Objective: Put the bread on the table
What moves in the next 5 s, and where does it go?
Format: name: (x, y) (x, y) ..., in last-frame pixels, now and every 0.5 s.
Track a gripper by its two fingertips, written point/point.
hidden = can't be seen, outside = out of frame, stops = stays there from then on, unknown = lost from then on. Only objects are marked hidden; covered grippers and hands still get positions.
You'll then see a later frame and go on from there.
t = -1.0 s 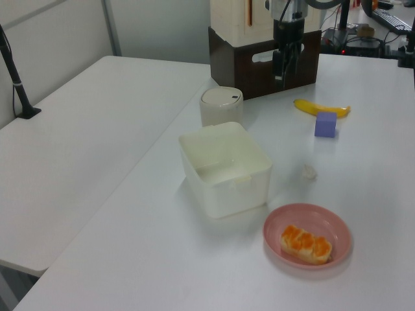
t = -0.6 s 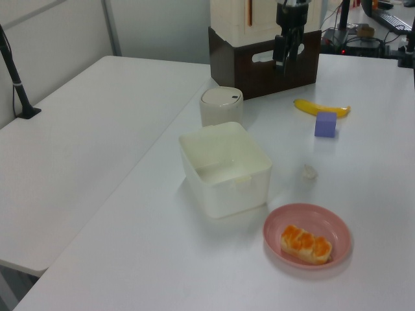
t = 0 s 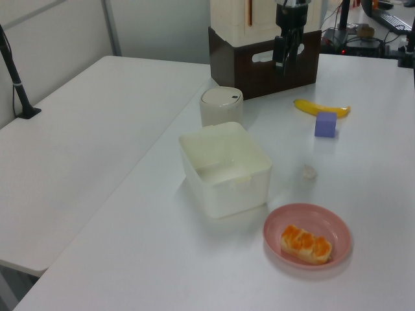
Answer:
gripper: (292, 60)/(281, 73) (293, 61)/(282, 74) (294, 60)/(282, 74) (294, 60)/(282, 74) (294, 60)/(282, 74) (293, 70)/(283, 86) (290, 81)/(281, 97) (292, 117)/(285, 135) (309, 169)/(302, 191) (312, 212)/(306, 238) (309, 236)/(303, 257)

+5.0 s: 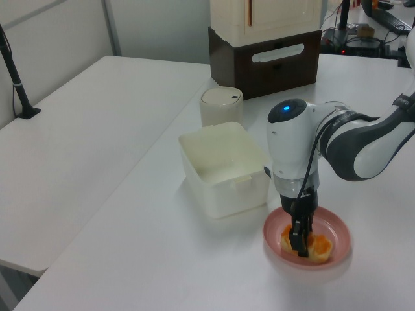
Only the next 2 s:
bread with orange top: (307, 244) (308, 215) (302, 157) (300, 128) (302, 132)
gripper: (308, 237)/(304, 256) (313, 217)/(312, 225) (302, 151)/(301, 158) (301, 121)/(297, 134) (296, 110)/(291, 127)

